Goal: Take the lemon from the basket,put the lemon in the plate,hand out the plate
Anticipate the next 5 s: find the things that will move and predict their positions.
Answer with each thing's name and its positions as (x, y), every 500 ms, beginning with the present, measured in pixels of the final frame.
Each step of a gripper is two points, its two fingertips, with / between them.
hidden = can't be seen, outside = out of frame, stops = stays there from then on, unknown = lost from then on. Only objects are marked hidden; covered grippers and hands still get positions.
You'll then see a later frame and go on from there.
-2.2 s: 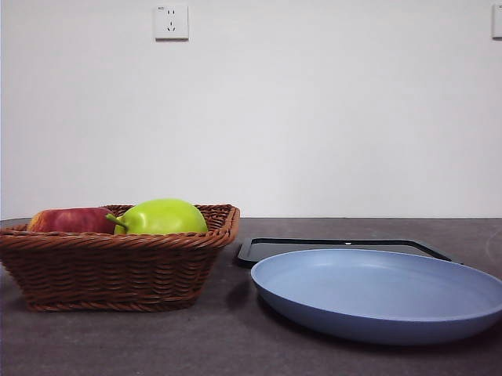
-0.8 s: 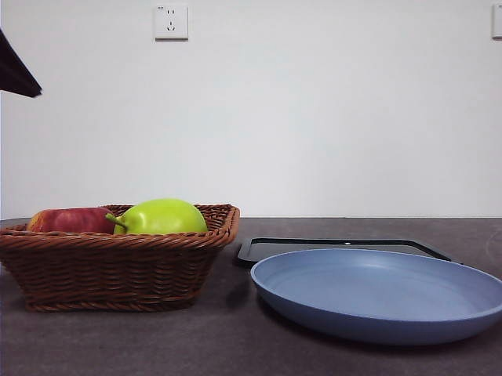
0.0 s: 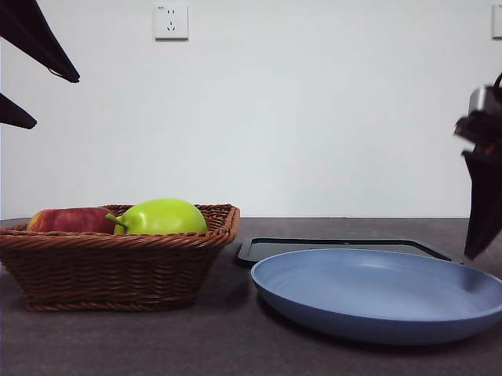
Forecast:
blue plate: (379, 296) (381, 296) (397, 239) (411, 174) (414, 171) (408, 172) (378, 206) (375, 204) (375, 203) (356, 196) (336, 217)
yellow lemon: hidden hidden hidden hidden hidden (147, 147) (270, 47) (348, 165) (355, 177) (340, 180) (324, 206)
left gripper: (78, 80)/(35, 125) (79, 80)/(36, 124) (103, 81)/(59, 125) (146, 140)/(94, 156) (163, 208)/(112, 210) (172, 153)/(125, 154) (290, 45)/(250, 56) (390, 159)/(324, 166) (389, 130)/(319, 149) (362, 30)/(296, 70) outside
right gripper: (468, 258)/(500, 270) (469, 299)/(494, 318) (486, 244)/(500, 265) outside outside (500, 163)/(500, 183) (472, 206)/(487, 224) (470, 205)/(486, 223) (468, 203)/(482, 220) (436, 197)/(445, 210) (403, 215)/(407, 225)

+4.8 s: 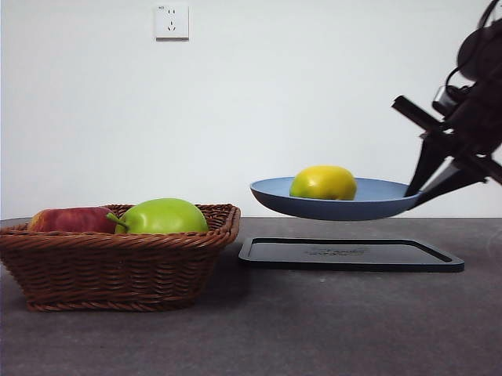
blue plate: (336, 198) (337, 239) (342, 242) stops
yellow lemon: (323, 186) (325, 230) (328, 231) stops
left gripper: outside outside outside outside (165, 0)/(125, 6) (77, 0)/(43, 19) (25, 17)/(12, 30) outside outside outside outside
right gripper: (406, 197)/(409, 209) (400, 234)/(406, 243) (397, 191)/(425, 206) (405, 85)/(448, 93) (413, 2)/(463, 0) outside outside outside outside outside outside

